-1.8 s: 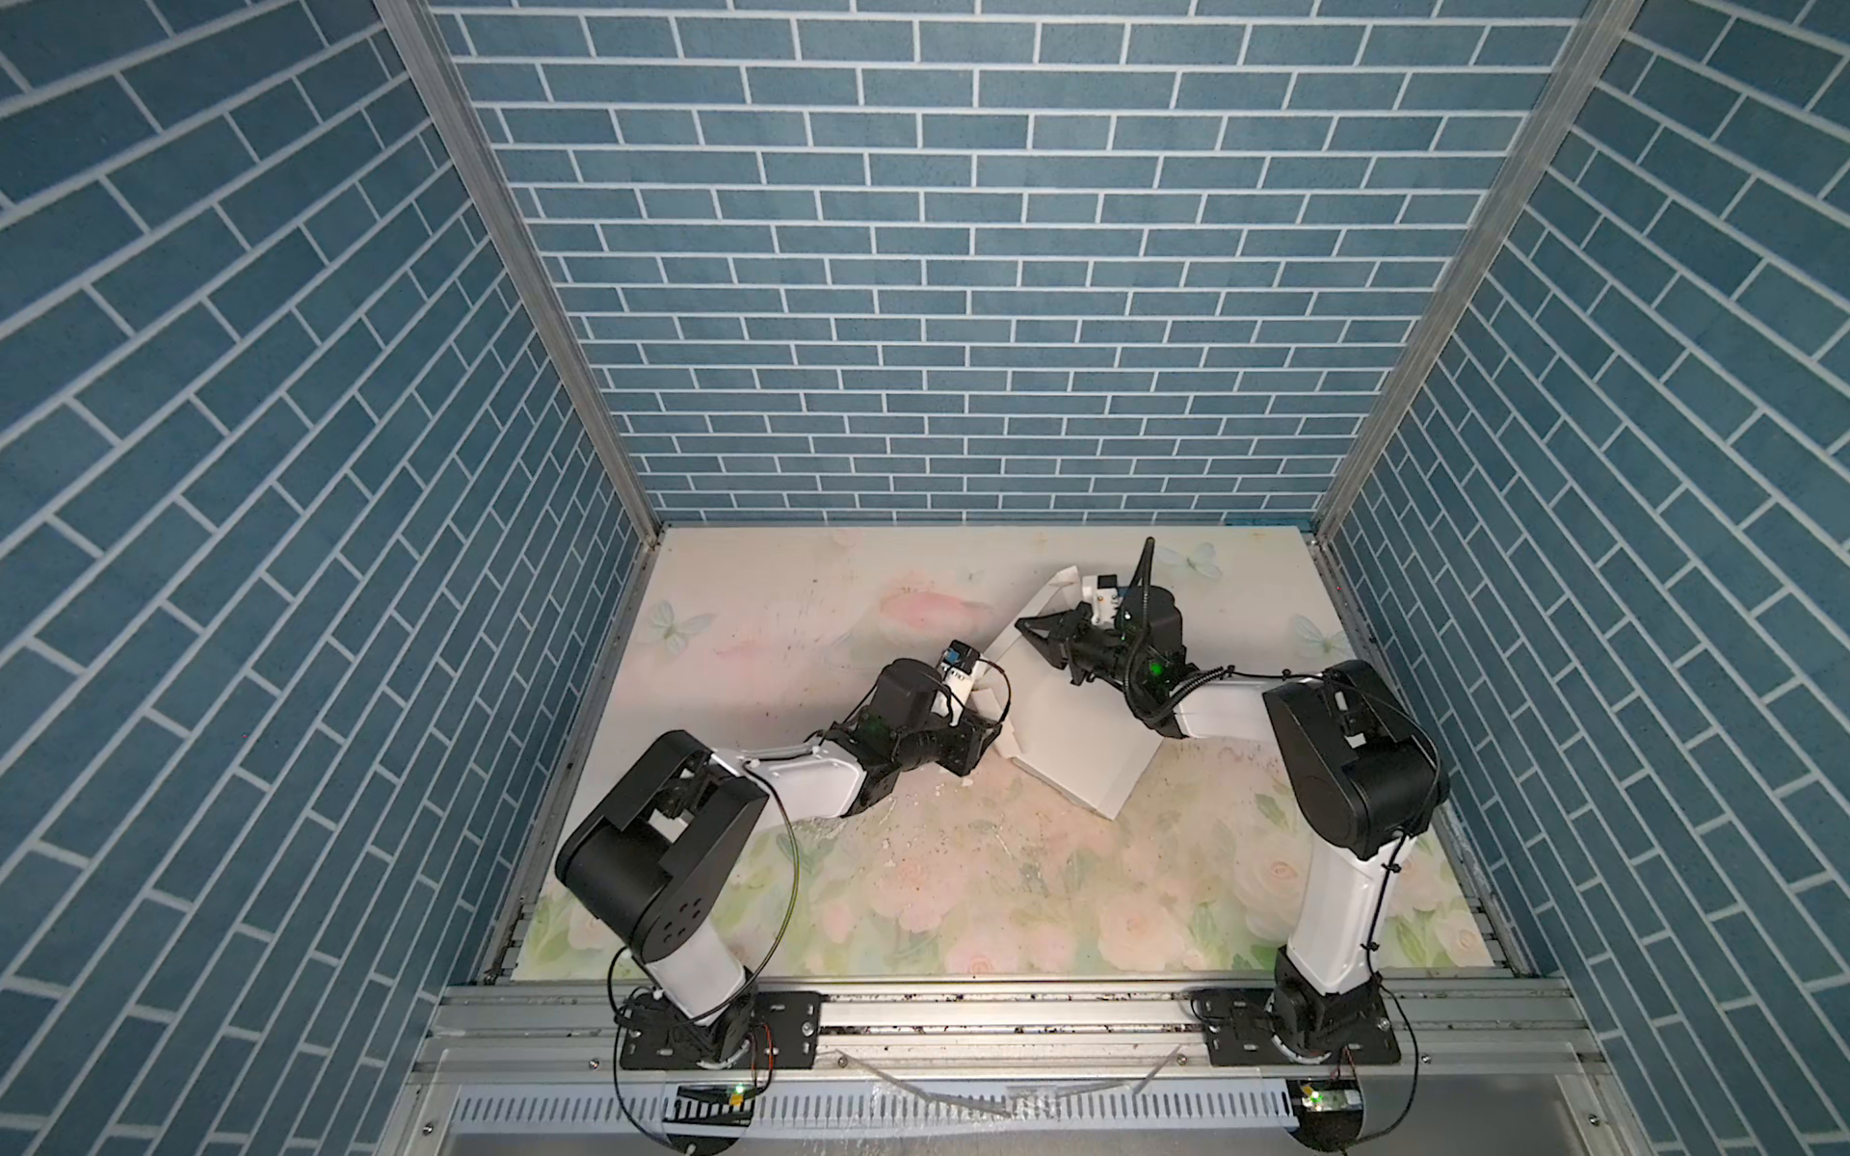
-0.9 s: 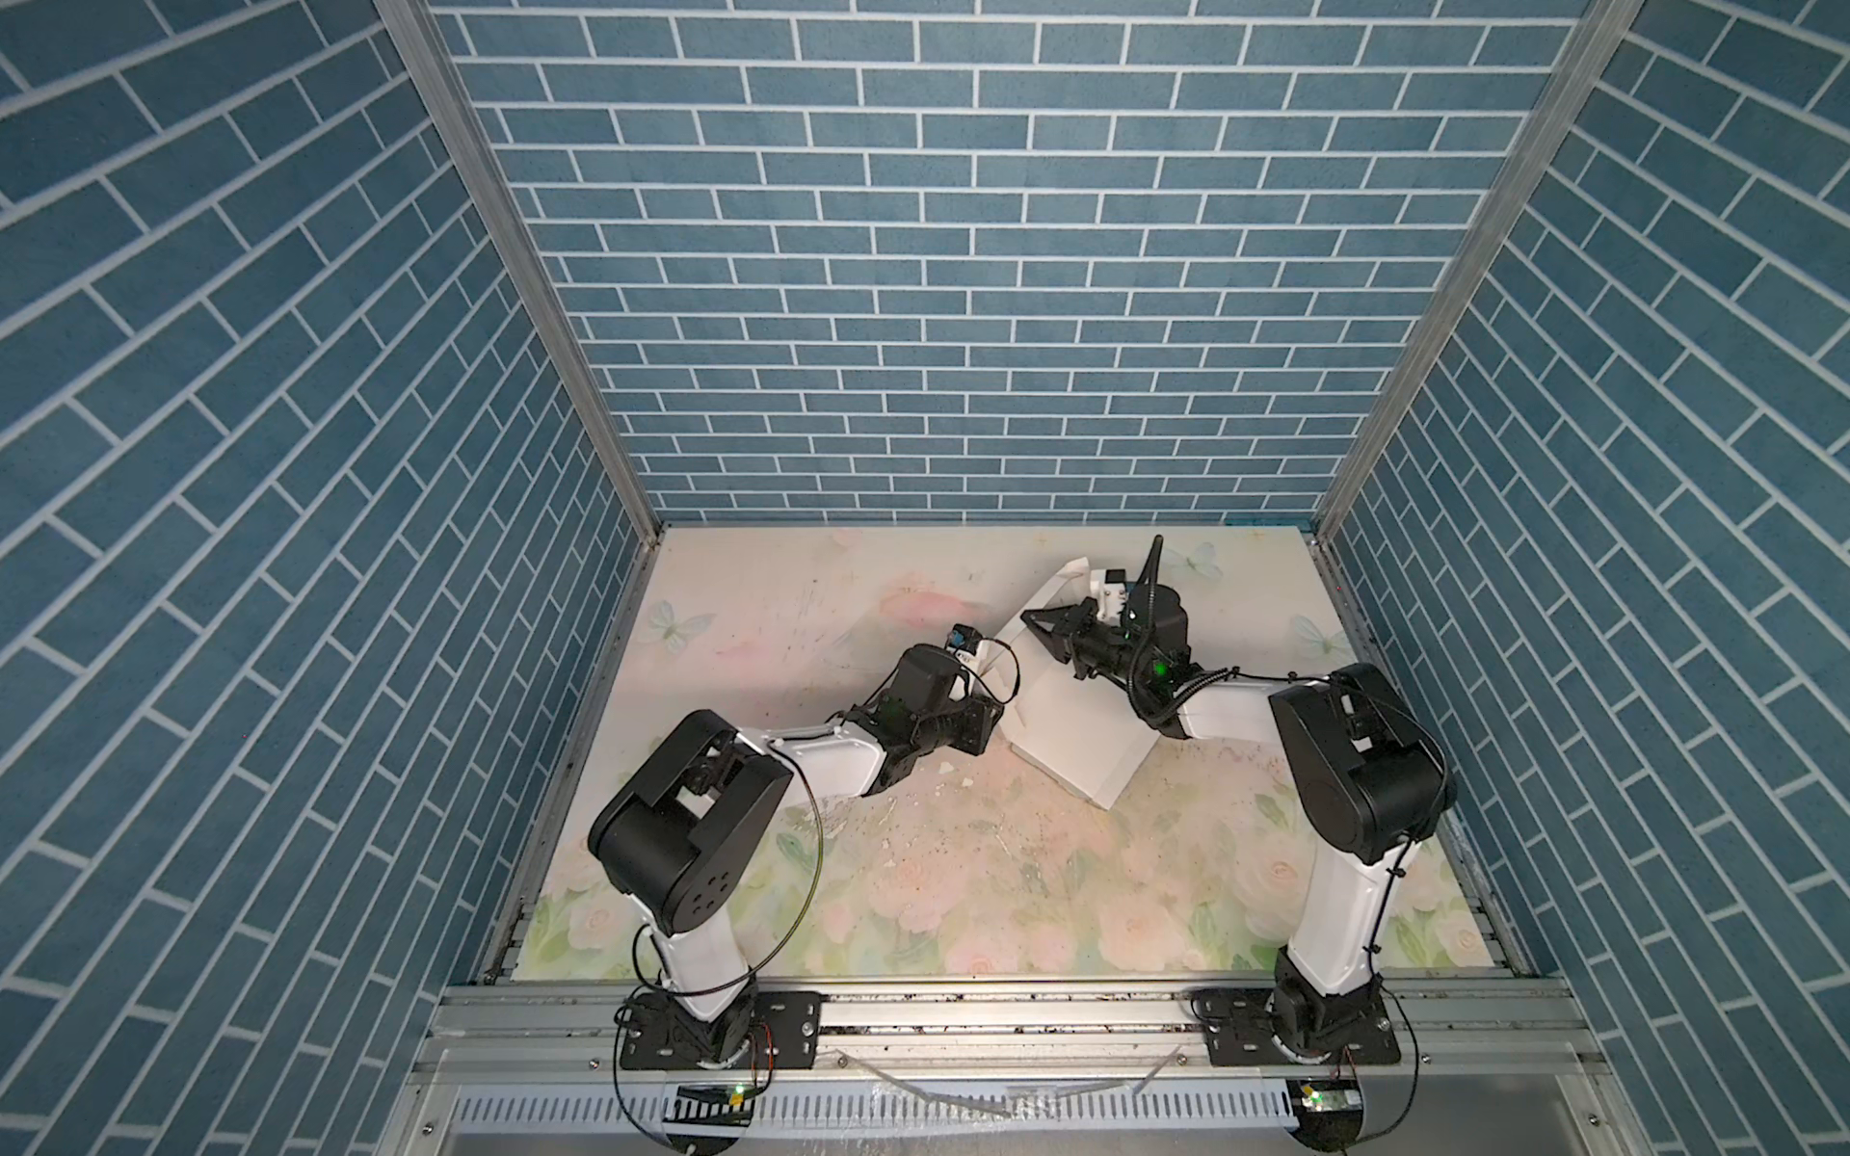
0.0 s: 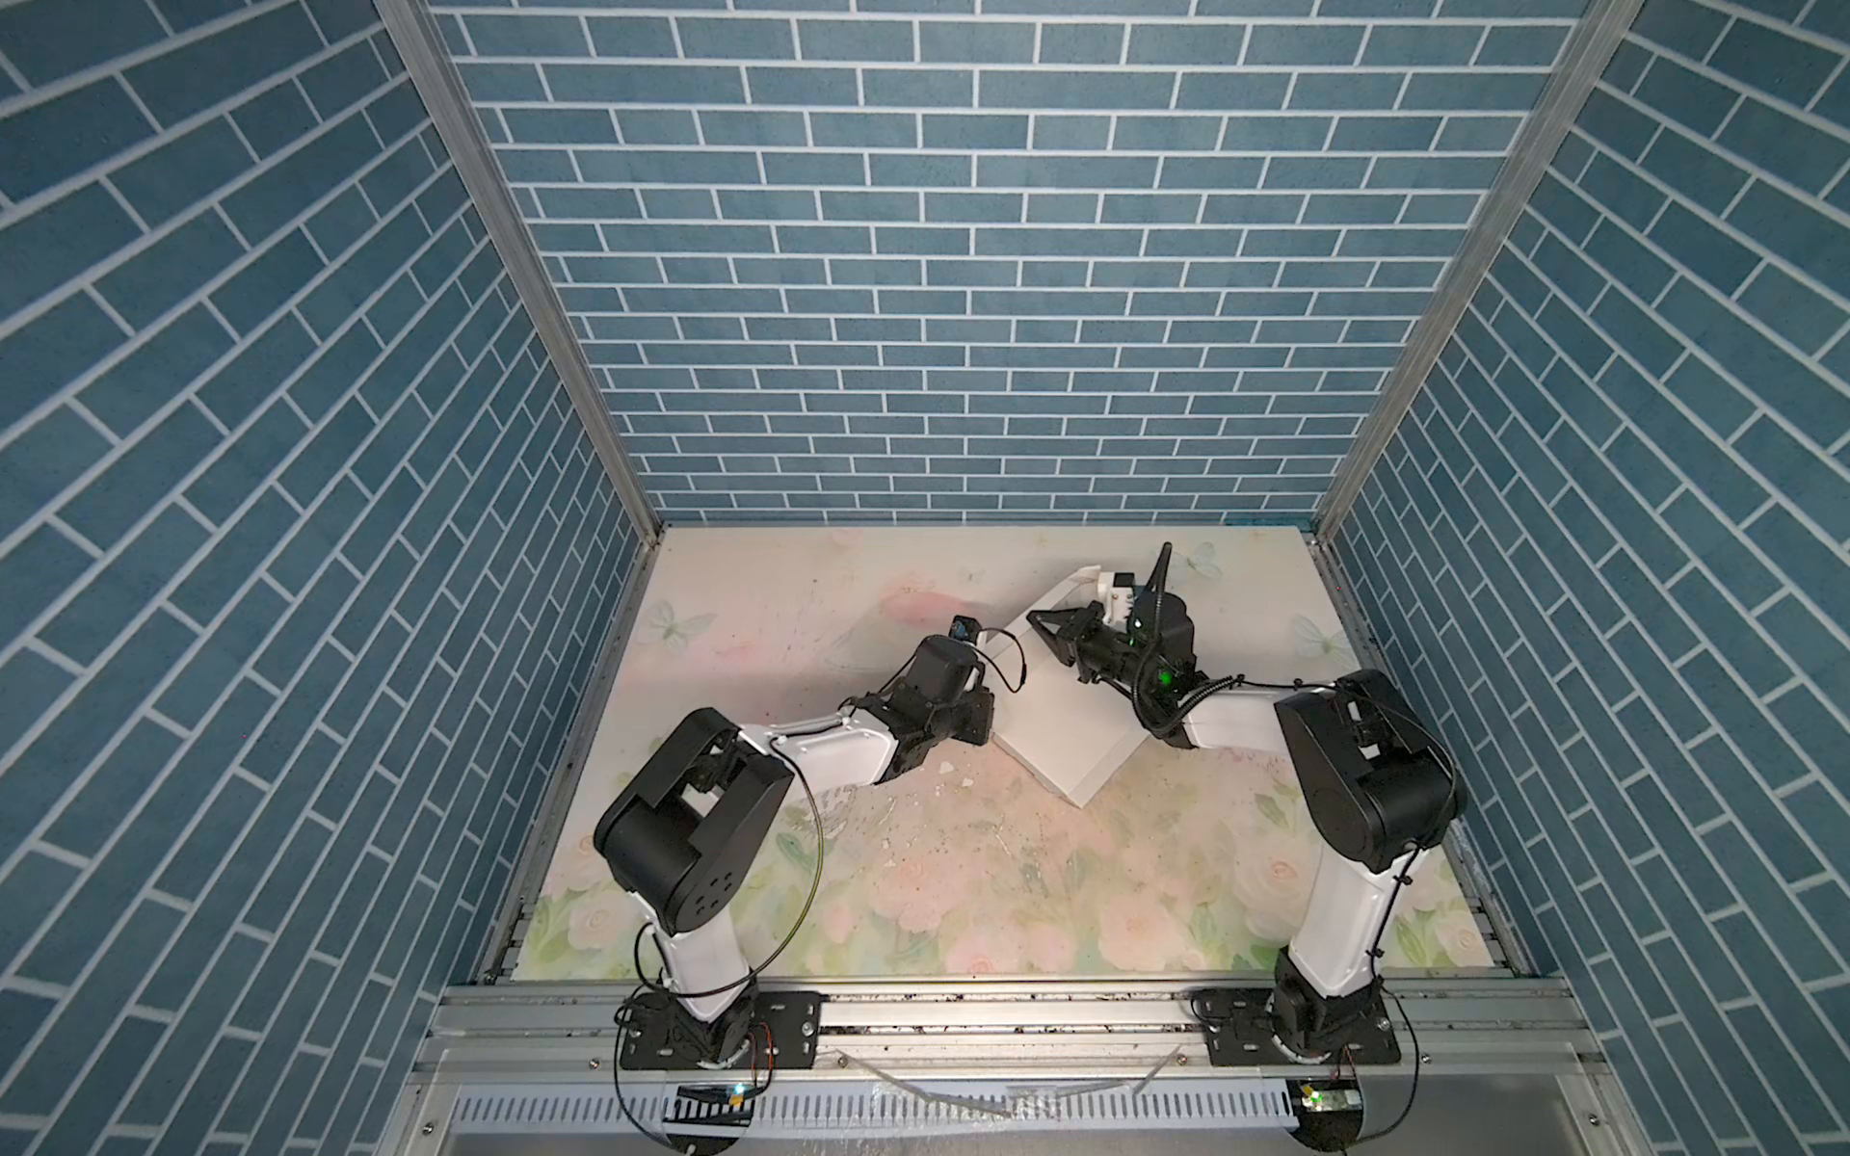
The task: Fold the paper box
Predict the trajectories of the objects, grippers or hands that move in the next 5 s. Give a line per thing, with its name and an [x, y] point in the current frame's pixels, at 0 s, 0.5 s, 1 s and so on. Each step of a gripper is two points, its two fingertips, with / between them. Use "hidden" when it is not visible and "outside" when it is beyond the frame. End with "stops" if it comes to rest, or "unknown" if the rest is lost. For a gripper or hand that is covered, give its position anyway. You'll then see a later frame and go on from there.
robot's right gripper: [1027, 617]/[1027, 617] [1031, 621]/[1031, 622] [1030, 621]/[1031, 622] [1032, 629]/[1032, 629] [1032, 631]/[1032, 632] [1032, 632]/[1032, 632] [1025, 631]/[1027, 642] [1037, 626]/[1046, 646] [1065, 664]/[1078, 677] [1061, 711]/[1064, 713] [1036, 693]/[1038, 695]

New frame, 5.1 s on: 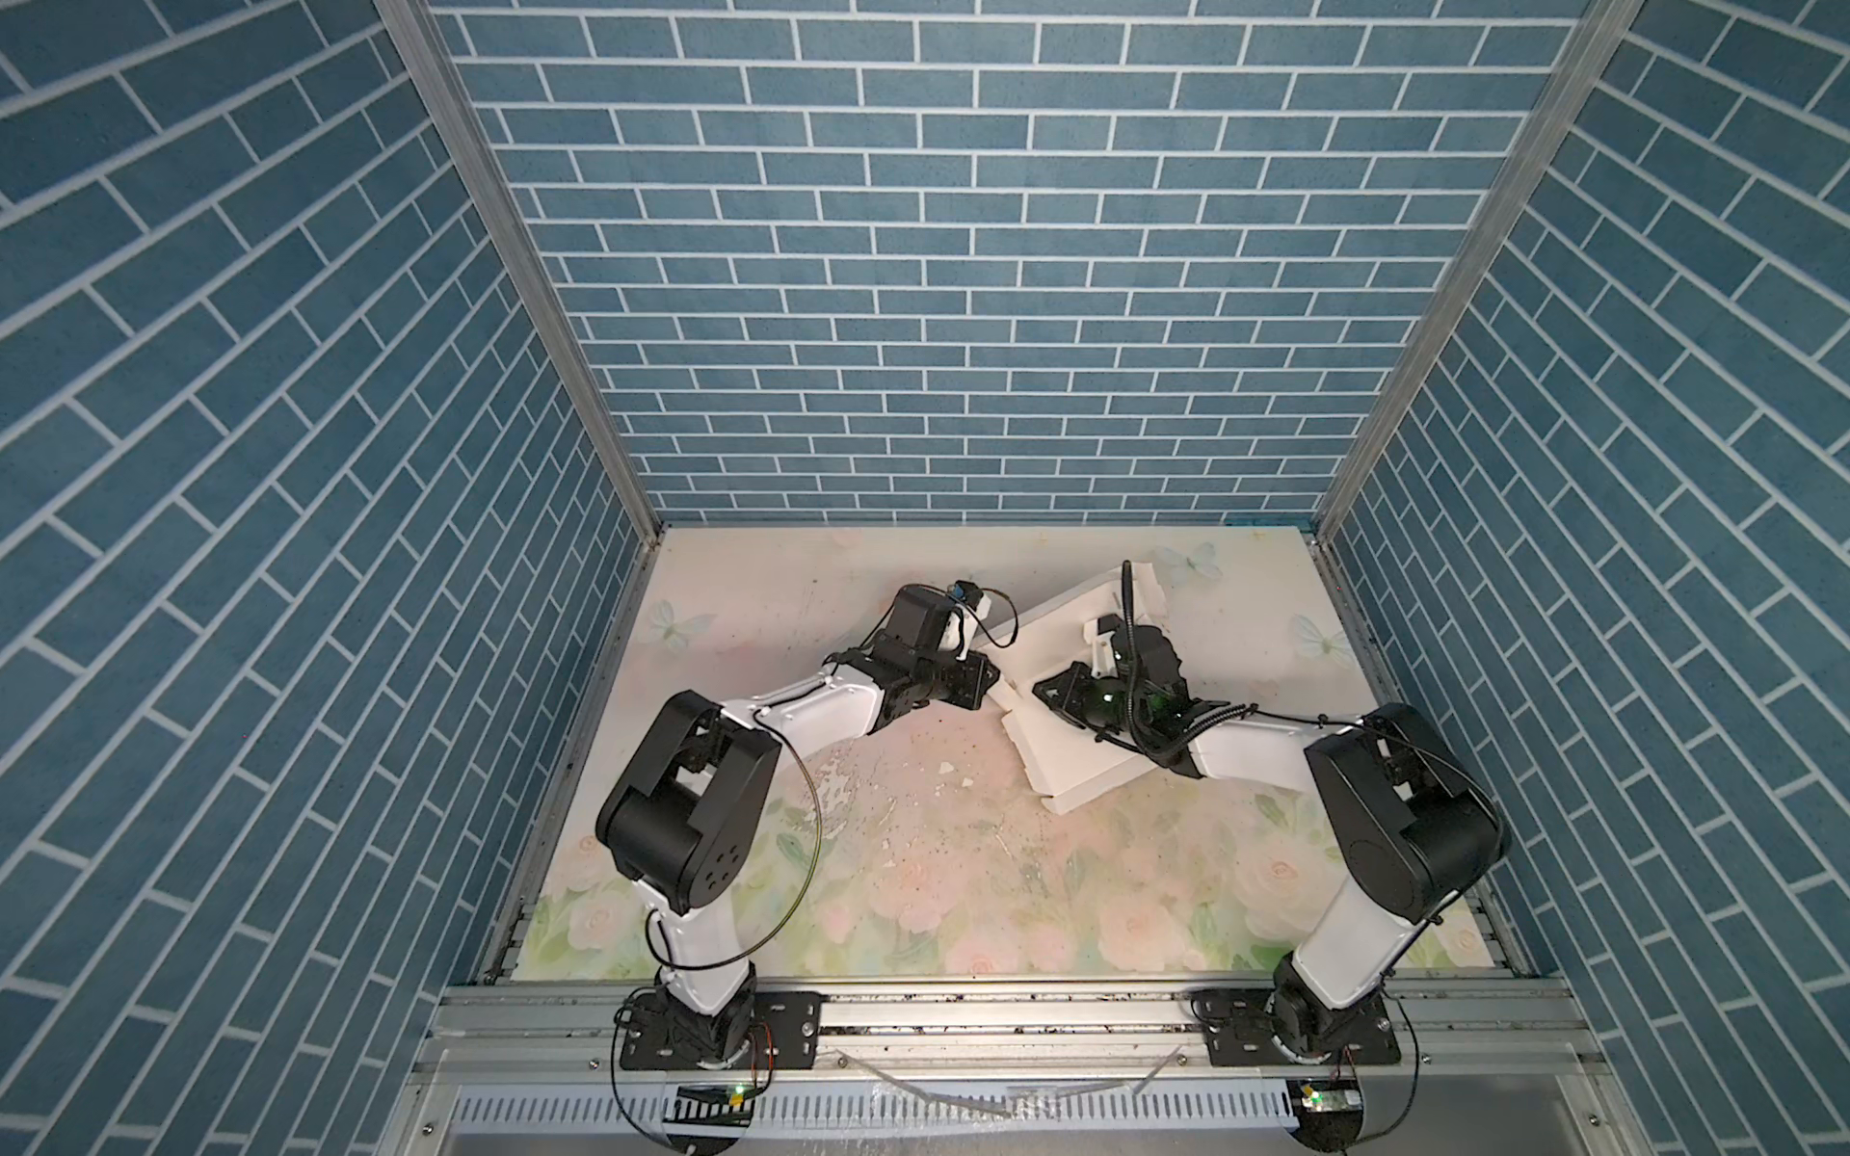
white paper box: [1093, 688] [1096, 676] [1092, 678] [1087, 687] [1087, 696] [1088, 698] [1094, 706] [1098, 708] [1092, 715] [1075, 731] [1055, 731]
robot's right gripper: [1033, 688]/[1035, 689] [1025, 684]/[1026, 685] [1015, 683]/[1016, 685] [1002, 684]/[1004, 685] [1011, 678]/[1021, 683] [1005, 717]/[1026, 714] [1003, 729]/[1026, 717] [991, 727]/[1010, 714] [976, 724]/[993, 710] [992, 725]/[1014, 711] [1034, 711]/[1056, 709]

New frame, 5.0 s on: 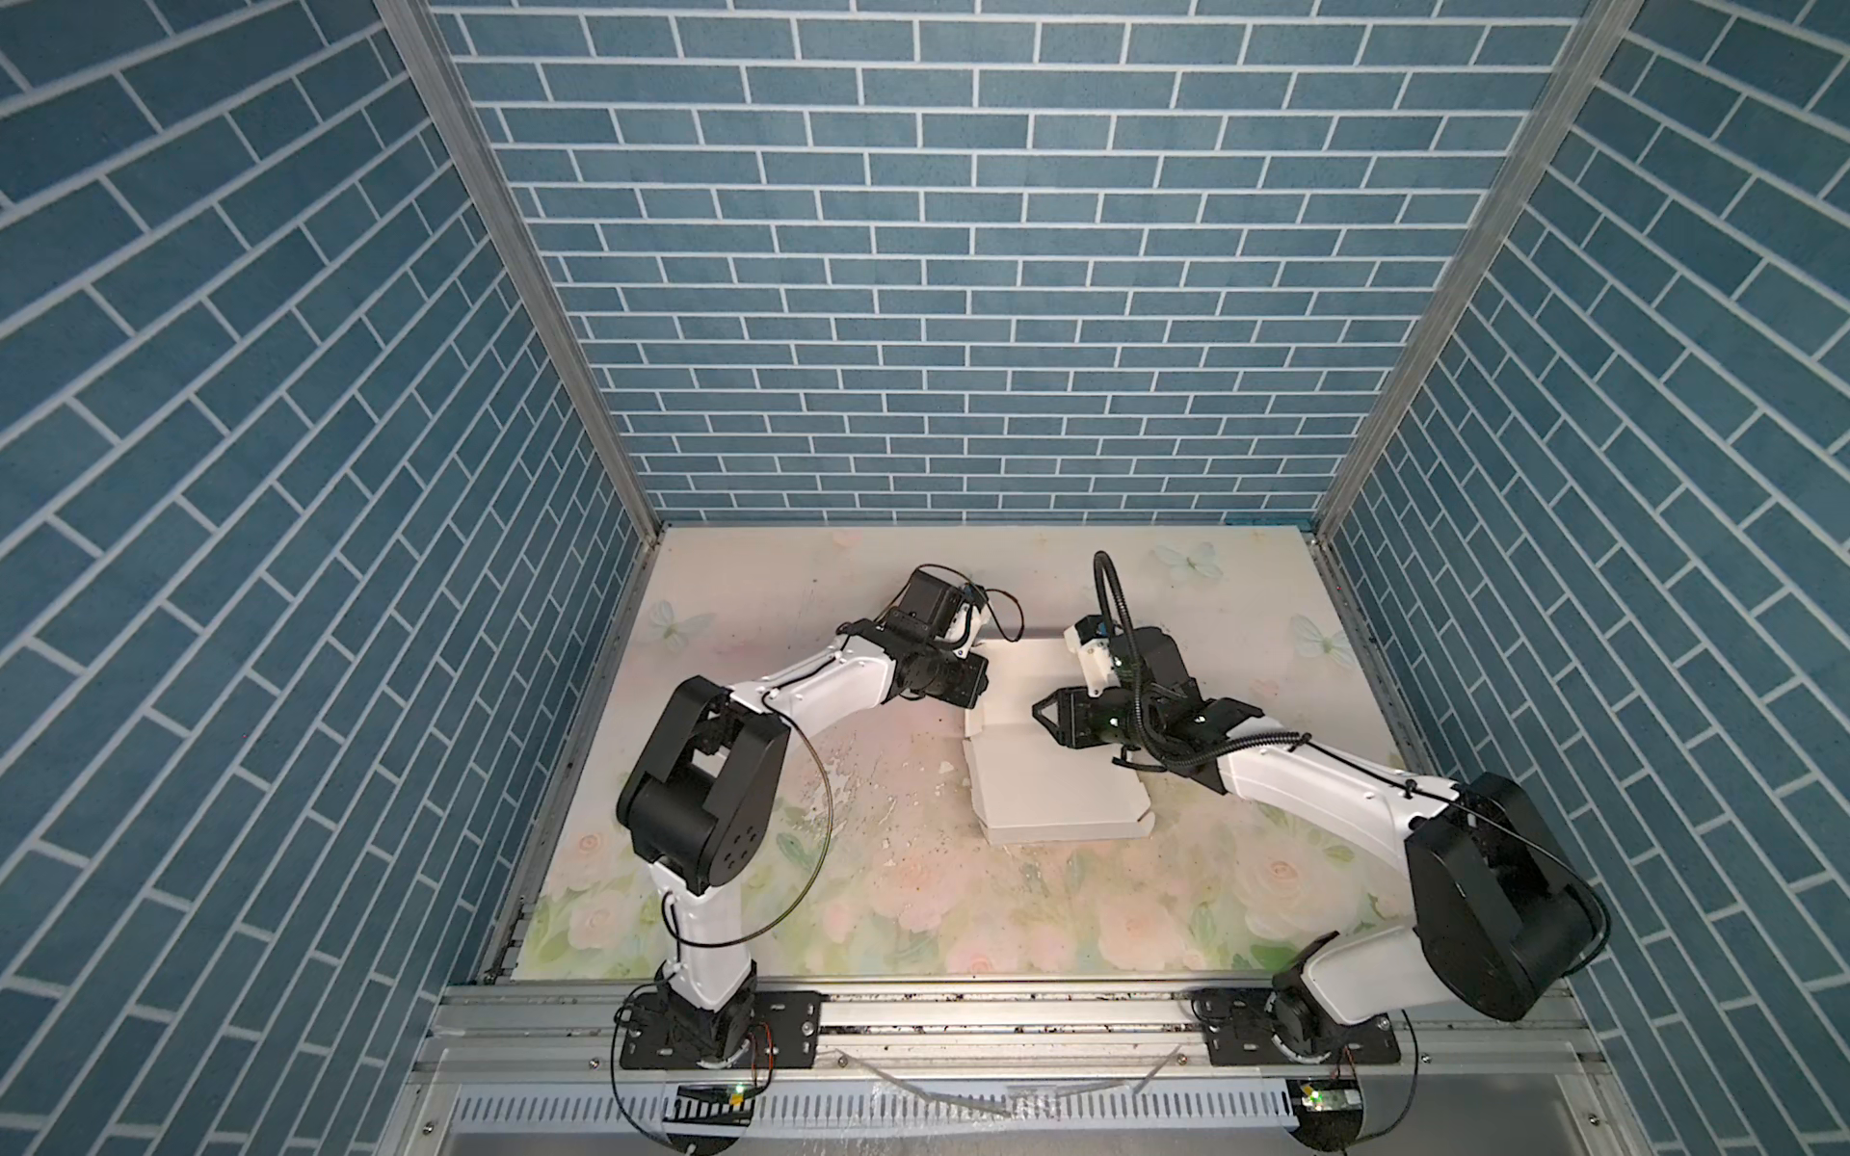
white paper box: [1055, 731] [1049, 734] [1038, 734] [1032, 740] [1017, 722] stops
robot's left gripper: [974, 680]/[985, 684] [962, 692]/[972, 695] [958, 687]/[961, 688] [950, 686]/[953, 687] [928, 686]/[931, 687] stops
robot's right gripper: [1034, 711]/[1056, 709] [1034, 695]/[1046, 698] [1033, 702]/[1042, 705] [1028, 697]/[1040, 701] [1043, 650]/[1064, 667] [1012, 645]/[1029, 667] [995, 635]/[1003, 647] [998, 632]/[999, 635] [997, 631]/[998, 633] [995, 634]/[997, 636] [1001, 619]/[1020, 640]

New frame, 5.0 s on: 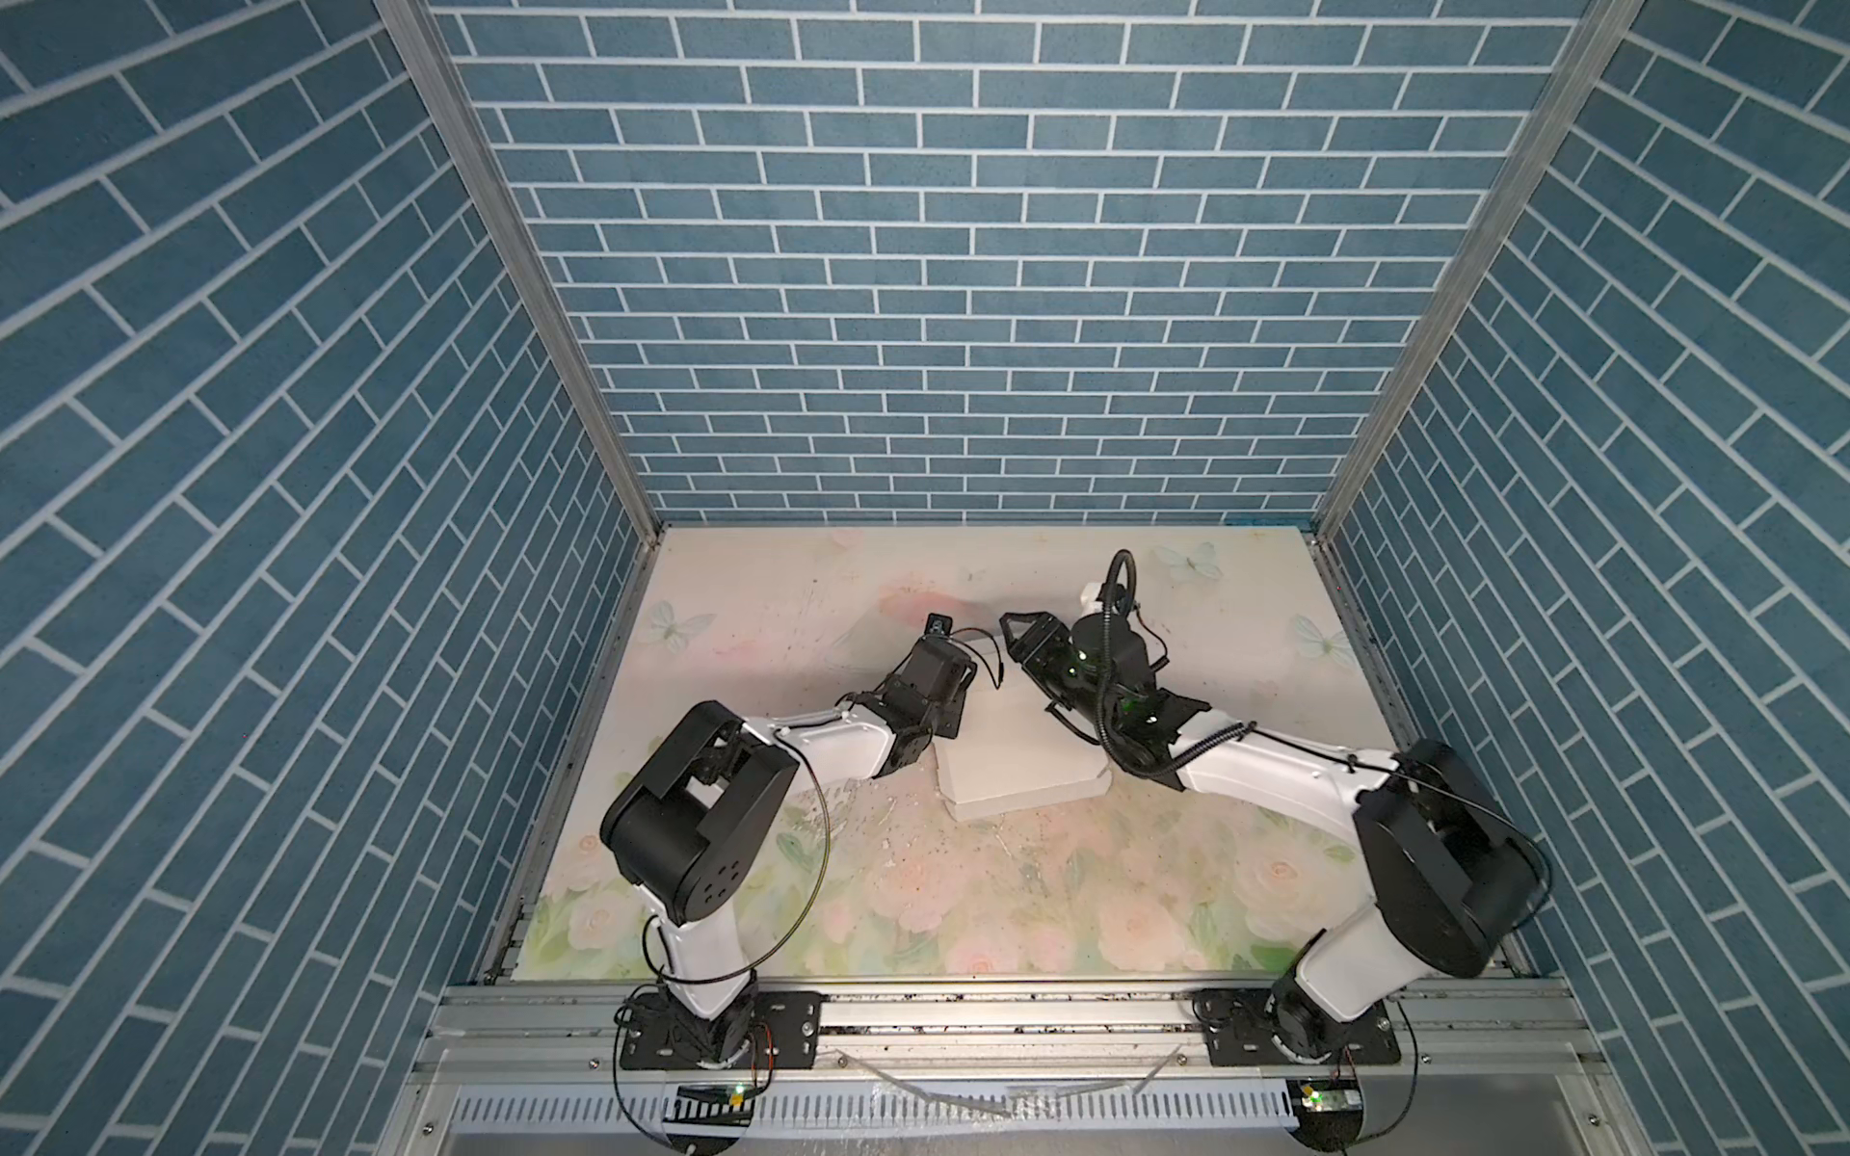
white paper box: [1020, 720] [1023, 743] [1021, 750] stops
robot's right gripper: [1004, 618]/[1023, 639] [1085, 631]/[1116, 647] [1060, 657]/[1075, 661] [1014, 635]/[1024, 637] [1001, 642]/[1010, 643] [999, 645]/[1007, 646] [1000, 648]/[1007, 649] [1002, 651]/[1008, 652] [1001, 653]/[1006, 654] [1001, 653]/[1007, 653] [1048, 629]/[1075, 633]

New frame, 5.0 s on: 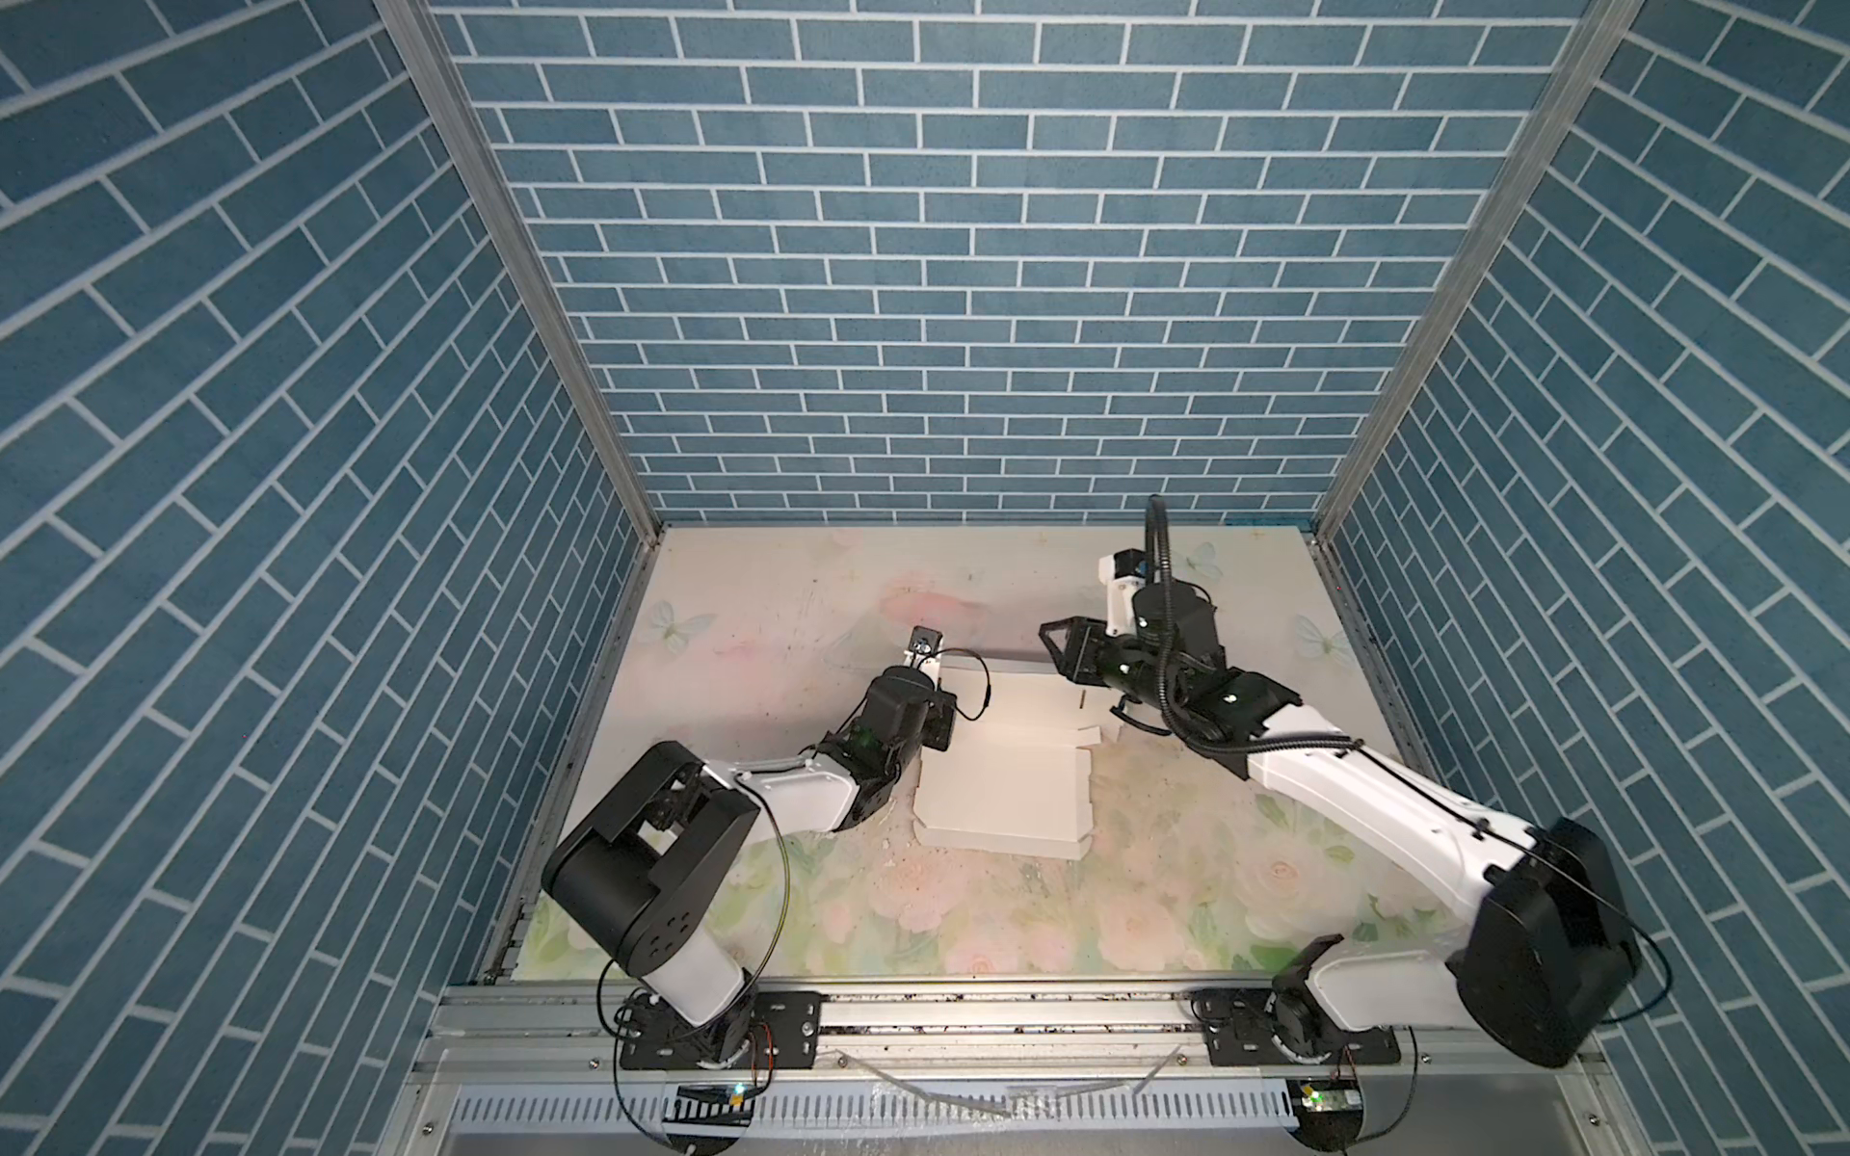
robot's right gripper: [1043, 630]/[1067, 633] [1066, 668]/[1104, 672] [1069, 676]/[1107, 681] [1053, 671]/[1085, 678] [1076, 696]/[1114, 702] [1054, 741]/[1091, 739] [1059, 748]/[1097, 747] [1053, 743]/[1090, 743] [1036, 744]/[1070, 738] [1064, 734]/[1102, 728] [1160, 736]/[1193, 739]

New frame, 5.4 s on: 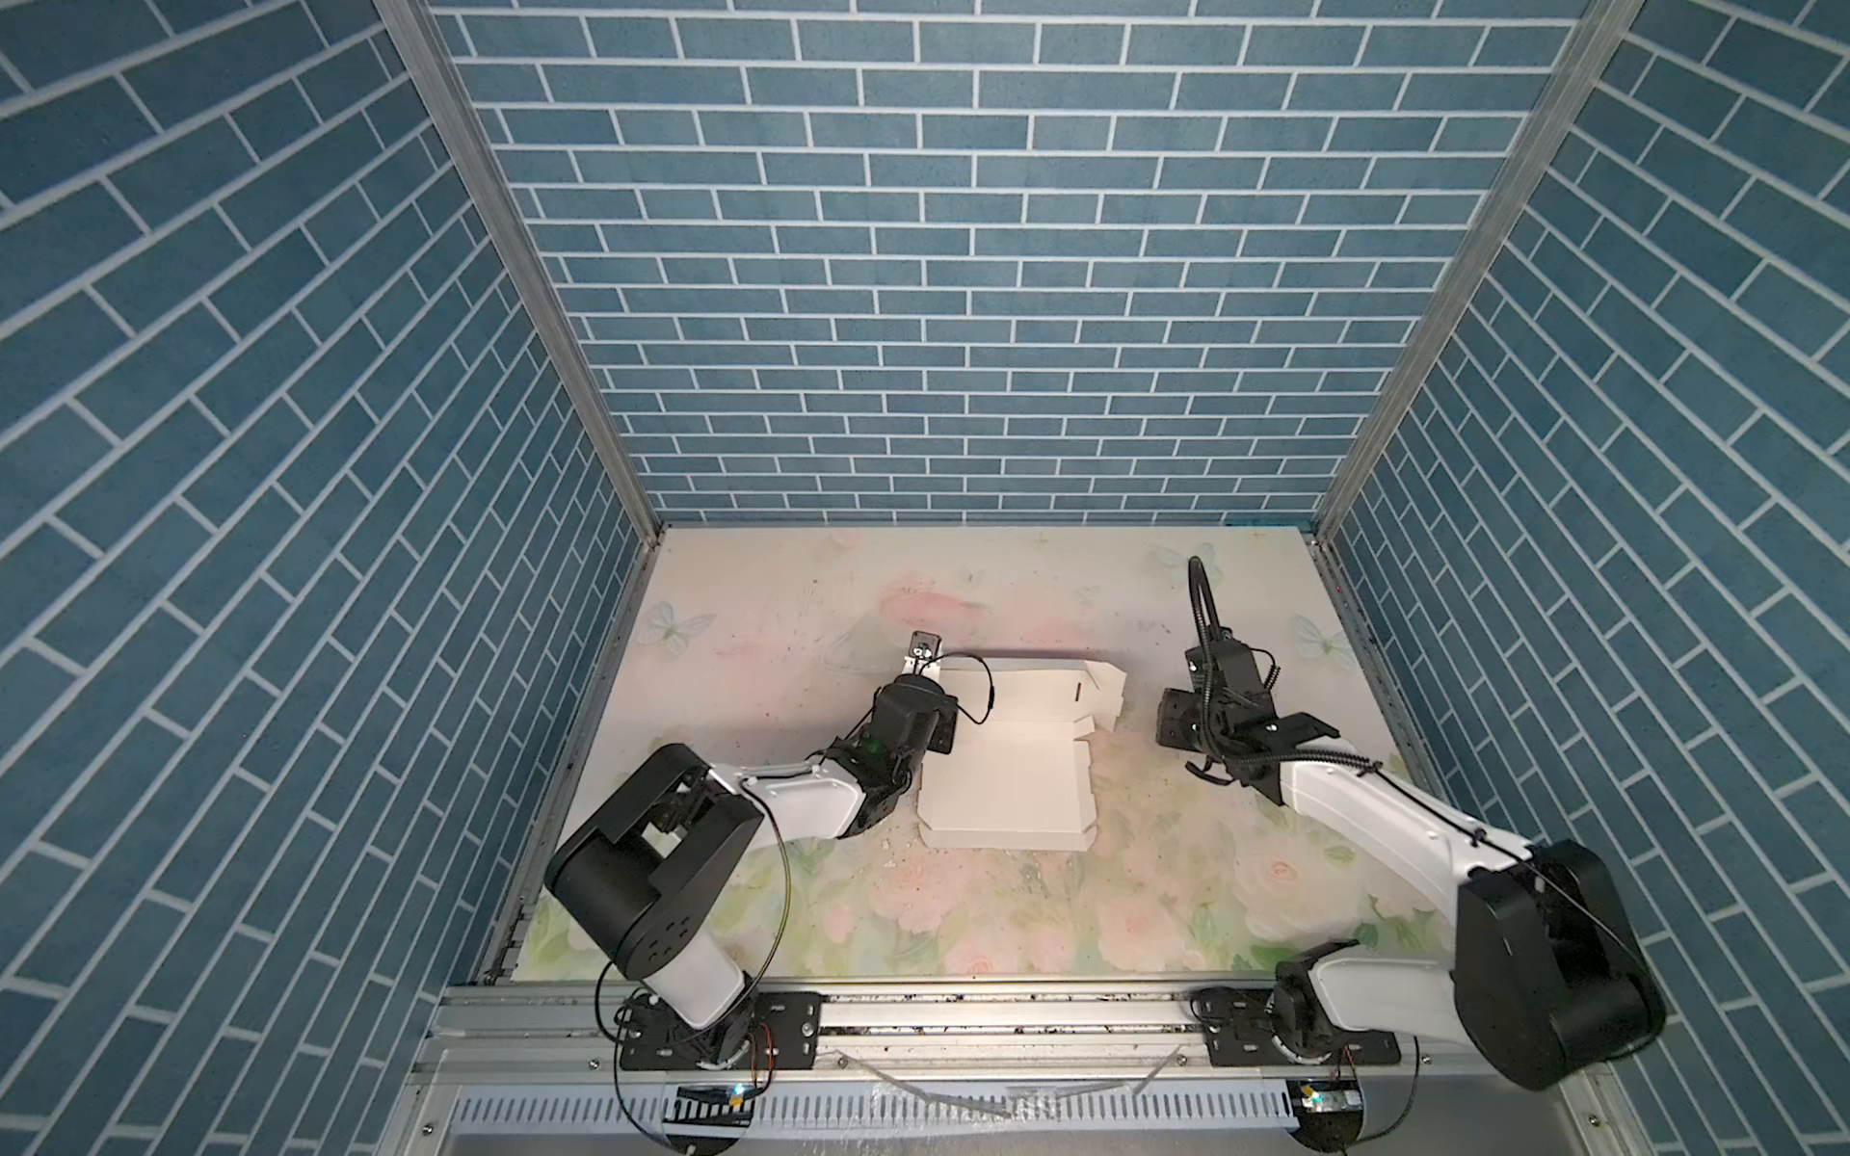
robot's right gripper: [1162, 709]/[1191, 714] [1113, 688]/[1140, 689] [1087, 694]/[1112, 690] [1086, 718]/[1109, 713] [1097, 757]/[1126, 753] [1108, 762]/[1120, 762] [1124, 718]/[1147, 718] [1077, 740]/[1087, 739] [1052, 776]/[1061, 774] [1054, 786]/[1061, 786] [1042, 802]/[1052, 801]

